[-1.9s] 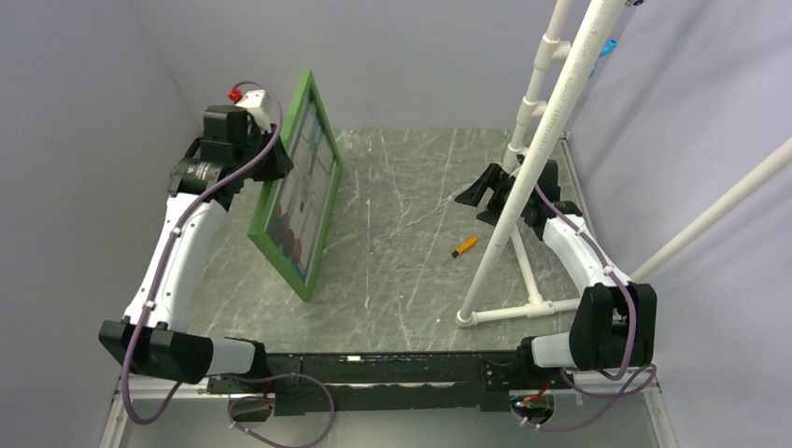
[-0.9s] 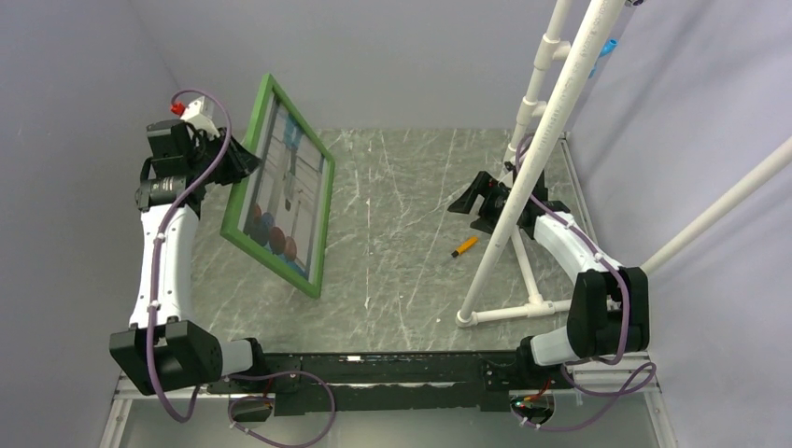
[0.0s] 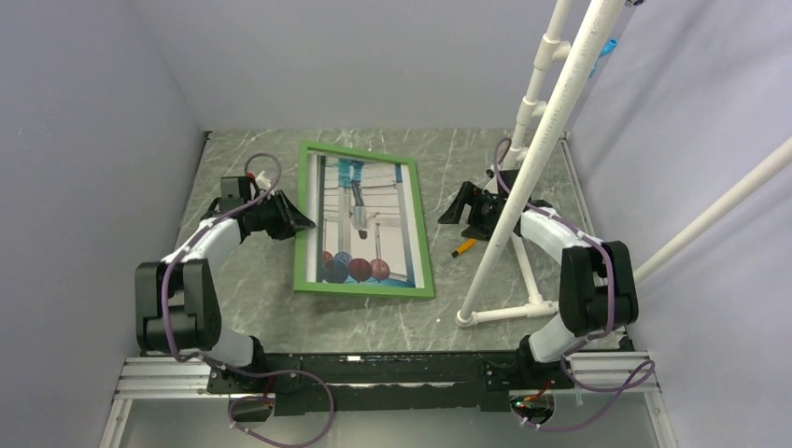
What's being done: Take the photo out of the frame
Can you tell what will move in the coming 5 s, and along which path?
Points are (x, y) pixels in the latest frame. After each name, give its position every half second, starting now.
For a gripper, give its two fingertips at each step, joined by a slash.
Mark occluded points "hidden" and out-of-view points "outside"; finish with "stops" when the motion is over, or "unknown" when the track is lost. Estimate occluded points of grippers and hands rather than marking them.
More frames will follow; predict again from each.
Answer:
green picture frame: (361, 223) (379, 218) (383, 219) (387, 222) (387, 223) (387, 223) (387, 224) (379, 226) (370, 227) stops
photo print with balloons: (363, 223) (379, 218) (383, 219) stops
brown backing board: (361, 224) (379, 219) (383, 220) stops
robot's left gripper: (308, 229)/(313, 225) (330, 220)/(336, 217) (331, 227)/(336, 224) (323, 237)/(339, 229) (315, 240)/(342, 236) (316, 243)/(344, 241) (336, 245)/(360, 247) (396, 233)/(419, 248) (419, 242)/(443, 247) (414, 247)/(435, 249) (425, 247)/(446, 249)
robot's right gripper: (440, 221)/(462, 233) (435, 230)/(456, 238) (439, 226)/(455, 232) (443, 225)/(458, 230) (443, 226)/(457, 229) (444, 226)/(450, 227) (446, 222)/(452, 224) (436, 220)/(442, 222) (429, 221)/(435, 223) (430, 216)/(431, 217) (473, 226)/(485, 233)

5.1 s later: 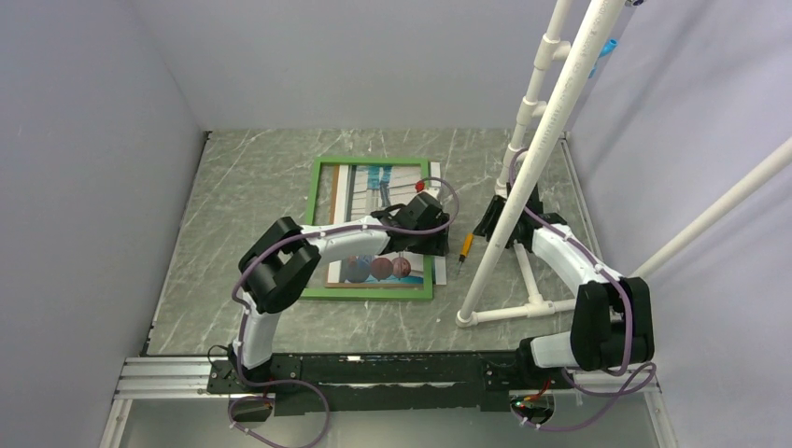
green picture frame: (368, 228) (368, 228) (368, 228) (370, 221) (314, 209) (246, 226) (241, 237) stops
robot's left gripper: (427, 249)/(448, 251) (419, 250)/(441, 253) (422, 252)/(434, 254) (420, 246)/(428, 248) (359, 218)/(367, 217) (296, 239)/(303, 238) (294, 250)/(308, 248) (343, 239)/(361, 239) (390, 256)/(406, 257) (393, 262)/(408, 261) (395, 263)/(410, 263)
robot's right gripper: (476, 231)/(487, 237) (480, 237)/(490, 242) (480, 242)/(488, 245) (481, 237)/(490, 240) (480, 236)/(489, 240) (479, 237)/(488, 240) (459, 241)/(473, 246) (443, 251)/(455, 257) (439, 270)/(452, 276) (437, 280)/(448, 287) (434, 282)/(443, 290)

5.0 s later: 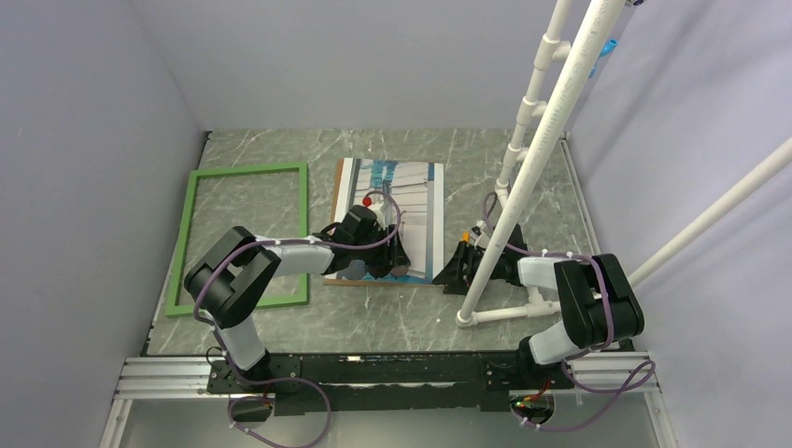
robot's left gripper: (395, 263)/(410, 263) (397, 264)/(413, 266) (406, 257)/(422, 268) (394, 260)/(412, 270) (386, 258)/(404, 264) (387, 261)/(406, 267) (368, 233)/(389, 234) (364, 251)/(385, 248) (366, 249)/(386, 247) stops
robot's right gripper: (433, 281)/(443, 289) (432, 277)/(440, 285) (432, 276)/(438, 282) (431, 272)/(437, 279) (439, 275)/(447, 281) (438, 275)/(446, 281) (442, 233)/(449, 240) (438, 217)/(445, 224) (437, 215)/(441, 220) stops

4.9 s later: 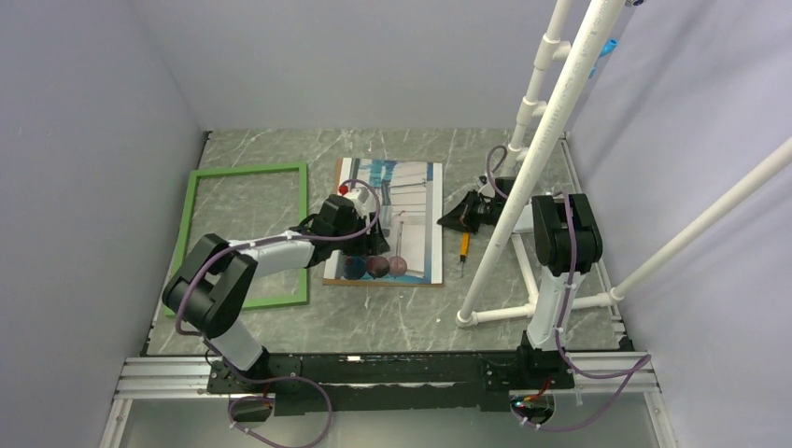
photo print with balloons: (386, 220) (390, 213) (413, 212) (419, 197) (419, 179) (406, 173) (383, 197) (393, 233) (388, 243) stops
robot's left gripper: (368, 248)/(389, 248) (367, 235)/(388, 237) (365, 235)/(386, 236) (371, 236)/(391, 237) (368, 225)/(388, 226) (338, 211)/(361, 211) (330, 218)/(354, 218) (336, 231)/(361, 230) (330, 253)/(354, 243) (339, 243)/(362, 232) (344, 232)/(367, 221)
robot's right gripper: (437, 222)/(437, 222) (439, 206)/(439, 206) (453, 195)/(453, 195) (469, 181)/(469, 181) (457, 143)/(457, 143) (411, 123)/(411, 123) (430, 184)/(431, 184) (439, 208)/(439, 208) (438, 230)/(438, 230) (436, 236)/(436, 237) (435, 235)/(437, 237)

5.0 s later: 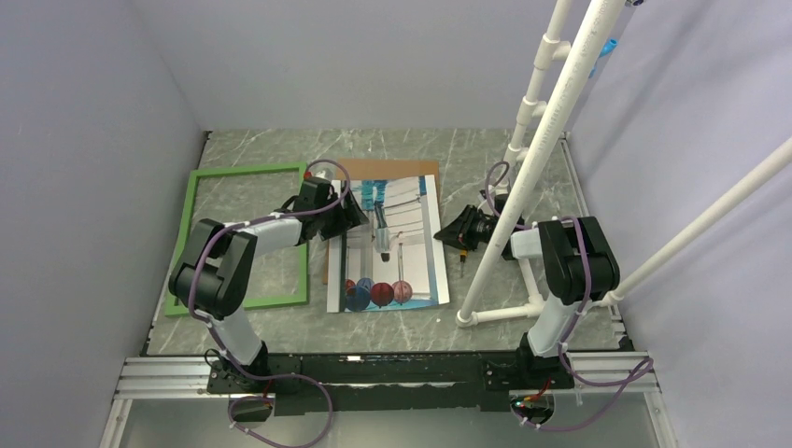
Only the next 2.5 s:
photo print with balloons: (386, 245) (387, 239) (387, 224) stops
robot's left gripper: (345, 231)/(368, 221) (345, 230)/(369, 219) (331, 215)/(357, 208) (318, 218)/(346, 213) (287, 197)/(321, 197) (241, 190)/(277, 188)
robot's right gripper: (435, 236)/(437, 238) (432, 235)/(432, 235) (434, 219)/(434, 219) (437, 217)/(450, 225) (491, 200)/(527, 212) (539, 208)/(581, 219)

